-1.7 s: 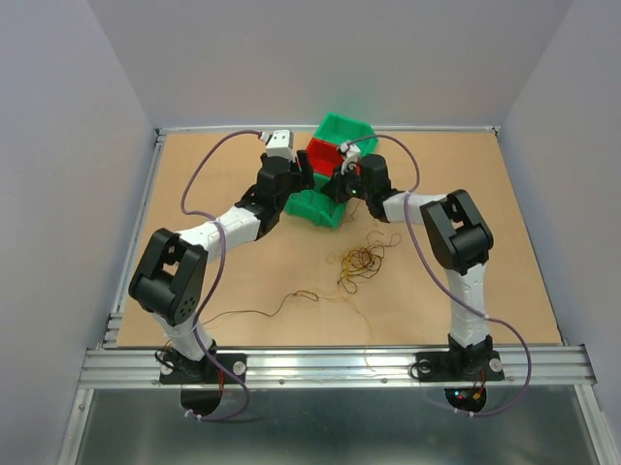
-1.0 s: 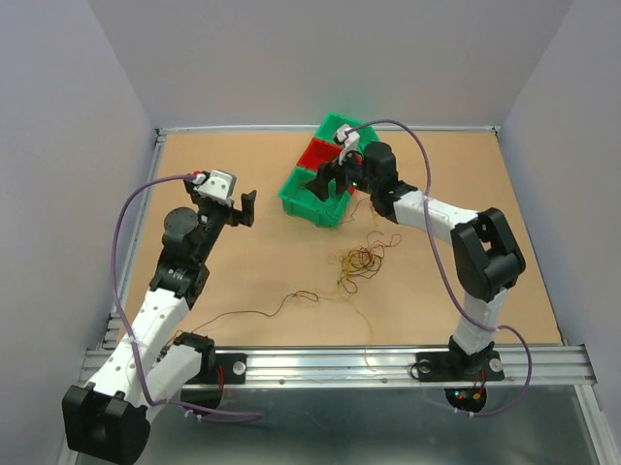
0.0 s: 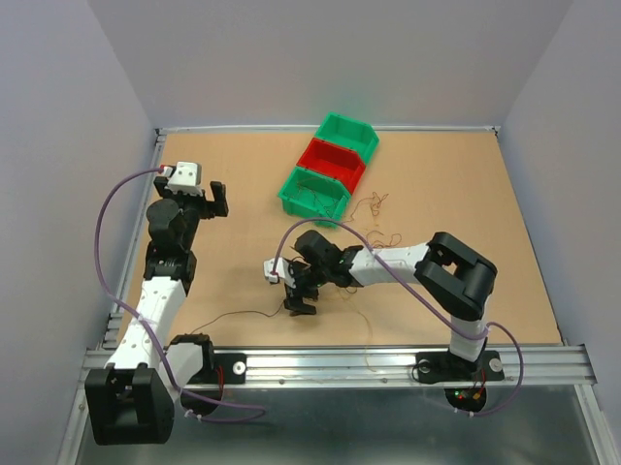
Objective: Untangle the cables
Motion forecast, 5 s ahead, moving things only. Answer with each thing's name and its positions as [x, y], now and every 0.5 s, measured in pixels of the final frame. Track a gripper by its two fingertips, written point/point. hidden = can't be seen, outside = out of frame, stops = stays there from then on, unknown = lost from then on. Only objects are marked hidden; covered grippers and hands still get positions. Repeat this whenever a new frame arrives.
tangle of yellow and dark cables: [364, 262] [364, 262] [373, 256] [387, 252] [401, 247] stops
long dark brown cable: [259, 310] [272, 280] [369, 225] [381, 215] [393, 207] [391, 211] [394, 211] [425, 205] [430, 205] stops
thin yellow cable: [361, 262] [361, 262] [370, 256] [384, 250] [398, 245] stops
robot's left gripper: [187, 182]/[222, 185] [190, 182]/[224, 186] [203, 182]/[235, 191] [216, 183]/[245, 196] [285, 175]/[308, 198] [302, 178]/[323, 199] [280, 180]/[305, 196] [276, 176]/[302, 192] stops
robot's right gripper: [289, 316]/[284, 289] [296, 294]/[296, 294] [395, 201]/[395, 201] [424, 194]/[424, 194] [412, 190]/[435, 200] [374, 199]/[396, 202] [407, 202]/[407, 202] [422, 186]/[450, 202] [372, 181]/[397, 184] [373, 193]/[376, 193] [364, 175]/[364, 175]

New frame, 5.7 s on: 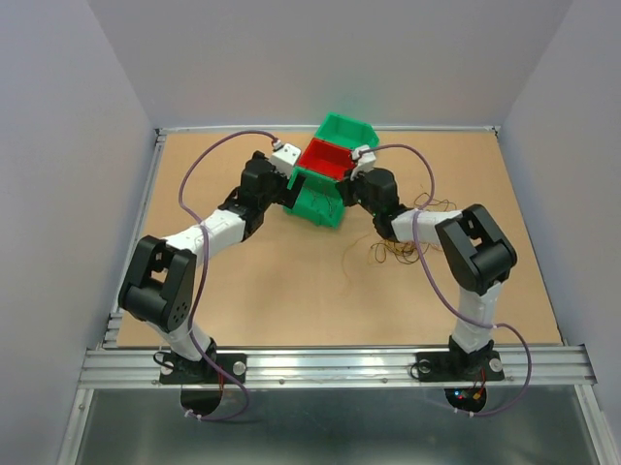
joined green and red bins: [329, 170] [330, 170] [319, 187] [308, 201] stops
long dark brown cable: [432, 205] [432, 205] [432, 205] [432, 205] [432, 205] [432, 205] [386, 208] [370, 215] [352, 238] [343, 254] [332, 255]
thin reddish cable: [339, 197] [312, 204] [301, 220] [293, 229] [293, 227] [293, 227] [293, 227] [293, 227] [293, 227] hidden hidden
thin black cable: [315, 197] [305, 197] [288, 212] [276, 226] [276, 226] [276, 226] [276, 226] [276, 226] [276, 226] hidden hidden
robot's left gripper: [267, 173]/[294, 187] [261, 172]/[288, 184] [243, 163]/[273, 171] [241, 163]/[271, 171] [254, 165]/[283, 177] [257, 166]/[286, 179] [259, 167]/[288, 181] [291, 184]/[311, 211] [309, 201]/[321, 235] [332, 227]/[337, 255] [333, 232]/[333, 232]
robot's right gripper: [334, 184]/[334, 184] [302, 208]/[302, 208] [284, 238]/[284, 238] [291, 239]/[301, 221] [358, 200]/[389, 197] [407, 205]/[432, 213] [388, 205]/[388, 205] [365, 218]/[365, 218] [345, 243]/[345, 243] [333, 258]/[333, 258] [326, 265]/[330, 245]

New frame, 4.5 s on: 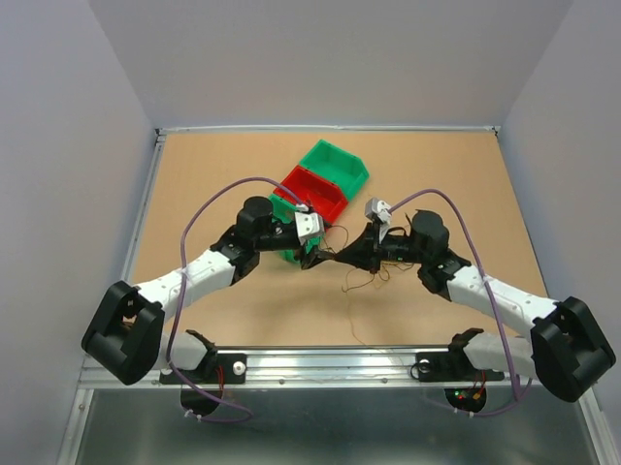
long dark brown cable: [343, 254] [332, 255] [308, 178] [304, 116] [308, 108] [302, 115] [297, 102] [299, 92] [304, 92] [314, 91] [312, 123]
robot's left gripper: [332, 227]/[337, 255] [333, 232]/[333, 232] [324, 177]/[324, 177] [255, 34]/[255, 34] [304, 70]/[304, 70] [307, 106]/[307, 106] [294, 32]/[294, 32] [304, 36]/[304, 36] [300, 13]/[300, 13] [309, 34]/[309, 34] [289, 96]/[289, 96]
robot's right gripper: [333, 258]/[333, 258] [326, 265]/[330, 245] [312, 256]/[316, 242] [318, 237]/[324, 228] [351, 215]/[369, 206] [368, 205]/[391, 198] [367, 204]/[390, 198] [367, 204]/[390, 198] [317, 184]/[341, 165] [284, 148]/[284, 148] [301, 159]/[301, 159]

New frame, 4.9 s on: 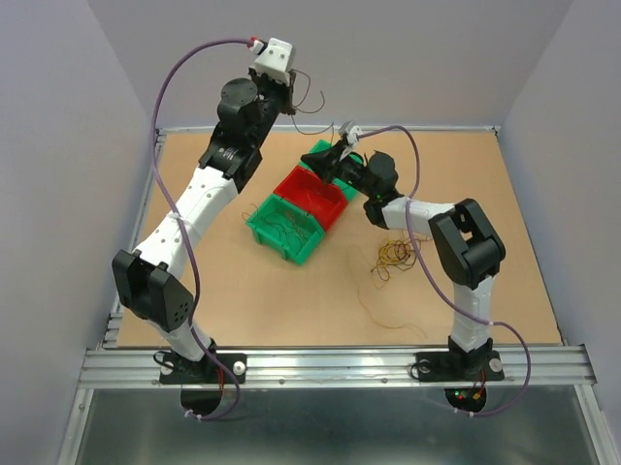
long dark brown cable: [312, 110] [309, 172] [307, 177] [304, 177] [304, 175] [315, 188] [317, 197] [316, 198] [316, 198] [315, 199] [308, 207]
robot's left gripper: [295, 74]/[295, 74] [297, 162]/[297, 162] [296, 158]/[296, 158] [283, 155]/[283, 155] [300, 146]/[300, 146] [311, 167]/[311, 167] [316, 187]/[316, 187] [300, 170]/[316, 184] [279, 149]/[300, 160] [272, 152]/[294, 162] [269, 147]/[292, 157]
robot's right gripper: [301, 156]/[301, 156] [294, 181]/[294, 181] [294, 192]/[305, 182] [302, 190]/[317, 177] [325, 185]/[343, 176] [362, 169]/[382, 164] [366, 175]/[386, 170] [374, 183]/[398, 182] [354, 183]/[375, 179] [313, 184]/[332, 173] [313, 197]/[317, 192]

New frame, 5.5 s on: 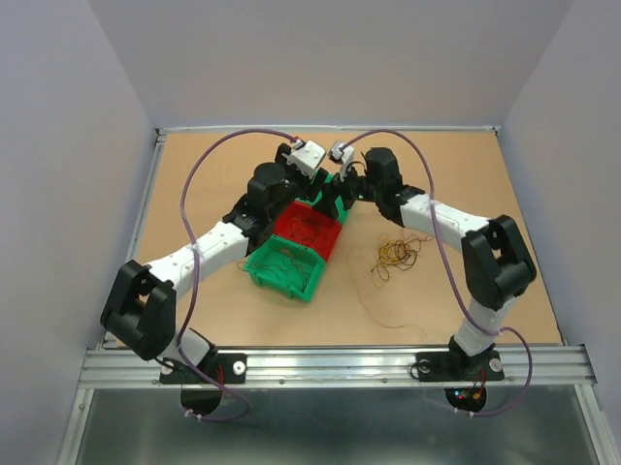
tangle of yellow and dark cables: [395, 255] [395, 255] [395, 255] [396, 255] [398, 254] [395, 239] [380, 208] [376, 204] [392, 217] [411, 223] [412, 223]
thin yellow cable: [390, 254] [390, 254] [390, 254] [390, 254] [389, 252] [386, 225] [383, 183] [385, 176] [386, 147] [377, 82] [356, 117]
robot's left gripper: [298, 157]/[321, 172] [349, 201]/[364, 222] [374, 247]/[379, 271] [363, 239]/[367, 261] [364, 254]/[364, 254] [373, 207]/[373, 207] [386, 127]/[386, 127] [392, 139]/[392, 139] [387, 85]/[387, 85] [354, 41]/[354, 41] [350, 99]/[350, 99]
robot's right gripper: [312, 207]/[326, 188] [395, 178]/[430, 183] [443, 182]/[476, 198] [423, 186]/[458, 198] [429, 185]/[462, 198] [419, 187]/[452, 194] [389, 186]/[420, 187] [370, 180]/[400, 174] [405, 176]/[411, 178] [422, 181]/[442, 196] [425, 178]/[448, 191]

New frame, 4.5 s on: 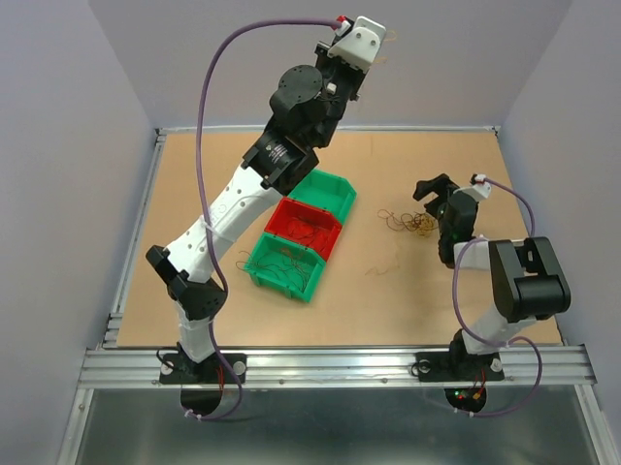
thin yellow cable: [376, 78] [355, 120] [334, 160] [330, 170] [329, 184] [330, 182] [331, 181] [330, 182] [326, 182] [318, 183] [317, 164]
robot's left gripper: [353, 41]/[353, 41] [348, 106]/[348, 106] [319, 142]/[319, 142] [309, 164]/[309, 164] [310, 174]/[310, 174] [308, 171]/[308, 171] [308, 171]/[308, 171] [308, 172]/[308, 172] [308, 172]/[308, 172] [307, 172]/[307, 172] [270, 146]/[291, 160]
robot's right gripper: [422, 181]/[442, 196] [425, 179]/[447, 192] [421, 181]/[444, 191] [410, 181]/[433, 186] [381, 193]/[399, 183] [418, 163]/[445, 175] [408, 185]/[438, 192] [328, 210]/[341, 183] [313, 212]/[324, 183] [308, 192]/[309, 190] [314, 168]/[314, 168]

